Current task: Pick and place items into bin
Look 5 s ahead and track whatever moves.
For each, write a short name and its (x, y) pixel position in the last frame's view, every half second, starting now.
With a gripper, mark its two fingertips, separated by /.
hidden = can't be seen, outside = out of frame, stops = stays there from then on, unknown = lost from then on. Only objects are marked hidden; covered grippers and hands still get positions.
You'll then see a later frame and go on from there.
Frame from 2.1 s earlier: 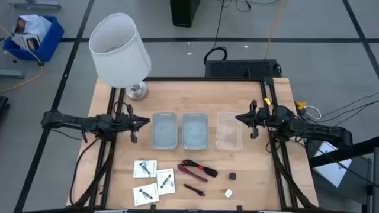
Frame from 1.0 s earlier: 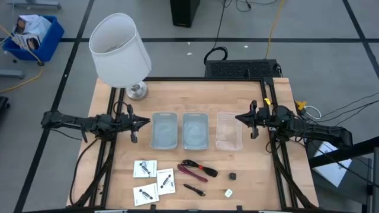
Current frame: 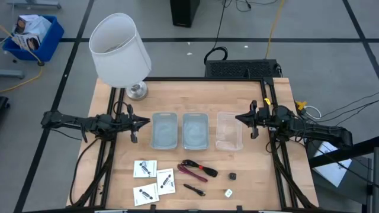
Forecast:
robot's left gripper: (150, 119)/(150, 121) (150, 119)/(150, 121) (150, 119)/(150, 121) (150, 119)/(150, 121) (150, 119)/(150, 121) (150, 119)/(150, 121) (147, 116)/(148, 118) (142, 114)/(142, 116) (145, 115)/(146, 117) stops
robot's right gripper: (235, 118)/(235, 118) (235, 118)/(235, 118) (235, 118)/(235, 118) (235, 118)/(235, 118) (235, 118)/(235, 118) (235, 118)/(235, 118) (235, 118)/(235, 118) (236, 117)/(236, 117) (236, 130)/(236, 126) (233, 160)/(229, 151) (228, 164)/(226, 153)

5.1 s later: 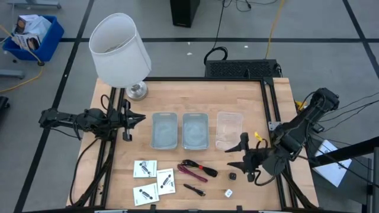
black charger plug: (232, 176) hidden hidden hidden hidden hidden (226, 172) (216, 158) (205, 145) (194, 135) (195, 134)
robot's right gripper: (228, 163)/(226, 152) (229, 176)/(225, 164) (232, 183)/(228, 171) (233, 181)/(230, 170) (234, 180)/(232, 174) (233, 180)/(232, 174) (229, 176)/(227, 170) (219, 161)/(218, 155) (208, 148)/(207, 142) (196, 137)/(195, 132) (197, 137)/(196, 131)

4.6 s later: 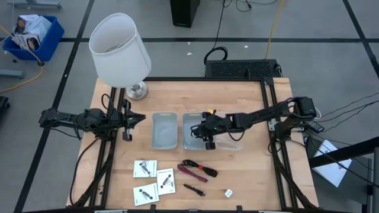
white charger plug: (229, 193) (229, 193) (229, 193) (229, 193) (229, 193) (229, 193) (229, 193) hidden hidden hidden (212, 167)
robot's right gripper: (196, 136)/(195, 131) (197, 137)/(196, 132) (197, 137)/(196, 131) (197, 138)/(196, 130) (219, 169)/(214, 160) (227, 191)/(222, 181) (231, 199)/(224, 187) (230, 198)/(222, 187) (230, 196)/(224, 188) (227, 193)/(224, 190) (209, 167)/(207, 163)

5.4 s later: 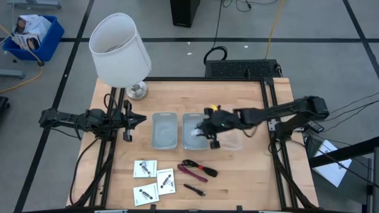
white charger plug: (195, 132) hidden hidden (196, 123) stops
robot's left gripper: (147, 117)/(147, 118) (147, 117)/(147, 118) (147, 116)/(147, 118) (147, 116)/(147, 118) (147, 117)/(147, 119) (161, 120)/(161, 120) (189, 137)/(189, 137) (202, 152)/(202, 157) (200, 164)/(198, 172) stops
robot's right gripper: (197, 134)/(196, 130) (195, 125)/(195, 121) (196, 125)/(196, 121) (195, 123)/(195, 117) (214, 126)/(214, 125) (233, 121)/(233, 121) (237, 119)/(237, 119) (237, 122)/(237, 122) stops

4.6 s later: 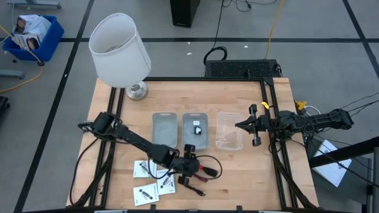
black cable with red tie: (200, 167) (199, 169) (200, 171) (203, 171) (208, 161) (214, 150) (219, 137) (221, 125) (224, 124) (226, 128) (227, 129)
robot's left gripper: (199, 162)/(197, 170) (197, 163)/(195, 170) (195, 172)/(195, 174) (201, 171)/(200, 172) (206, 171)/(206, 173) (221, 148)/(221, 150) (216, 130)/(215, 132) (218, 115)/(217, 116) (222, 118)/(221, 118) (227, 123)/(226, 123) (228, 123)/(226, 123)
robot's right gripper: (236, 124)/(236, 124) (236, 124)/(236, 124) (236, 124)/(236, 124) (236, 124)/(236, 124) (236, 124)/(236, 124) (237, 123)/(237, 123) (244, 113)/(244, 113) stops

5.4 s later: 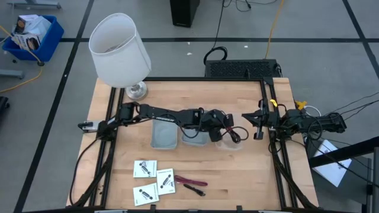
maroon cable: (190, 180) (190, 180) (190, 180) (190, 180) (190, 180) hidden hidden hidden hidden (199, 149) (203, 122)
robot's left gripper: (231, 122)/(229, 123) (233, 121)/(226, 123) (234, 112)/(228, 117) (192, 152)/(189, 163) (193, 174)/(190, 183) (200, 179)/(198, 188) (198, 178)/(196, 187) (197, 178)/(195, 186) (197, 178)/(196, 180) (208, 146)/(208, 147) (209, 115)/(209, 116)

